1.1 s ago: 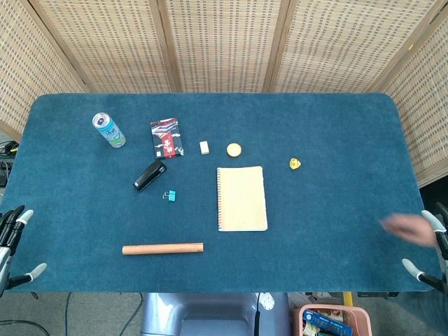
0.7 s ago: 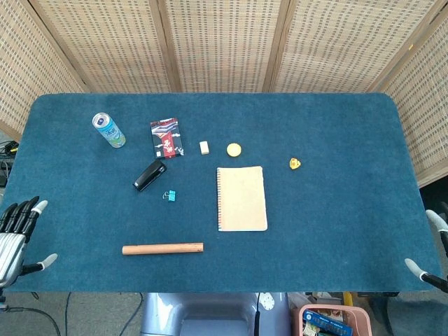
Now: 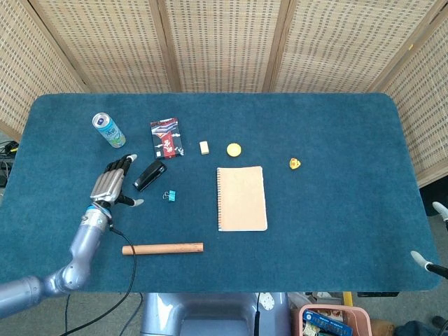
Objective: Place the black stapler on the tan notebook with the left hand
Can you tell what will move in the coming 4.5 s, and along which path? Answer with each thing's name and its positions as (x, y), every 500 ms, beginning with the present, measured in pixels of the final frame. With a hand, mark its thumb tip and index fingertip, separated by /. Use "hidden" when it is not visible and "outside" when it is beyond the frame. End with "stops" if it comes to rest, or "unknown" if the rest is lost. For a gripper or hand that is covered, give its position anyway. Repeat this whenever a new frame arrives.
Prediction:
black stapler: (150, 176) (150, 176) (150, 176) (149, 171) (186, 172) (227, 205) (240, 208) (244, 209) stops
left robot hand: (143, 201)/(136, 155) (155, 192)/(145, 158) (157, 181)/(148, 166) (155, 172)/(148, 161) (189, 177)/(190, 161) (227, 211)/(234, 197) (240, 214)/(251, 200) (240, 217)/(263, 183) (173, 223)/(186, 177) (75, 232)/(64, 180)
right robot hand: (412, 252)/(433, 203) (412, 252)/(432, 203) (412, 251)/(432, 203) (411, 251)/(431, 203) (413, 250)/(434, 202) (416, 249)/(438, 201) (424, 247)/(446, 200) (424, 248)/(447, 201) (420, 250)/(444, 202) (415, 252)/(438, 203)

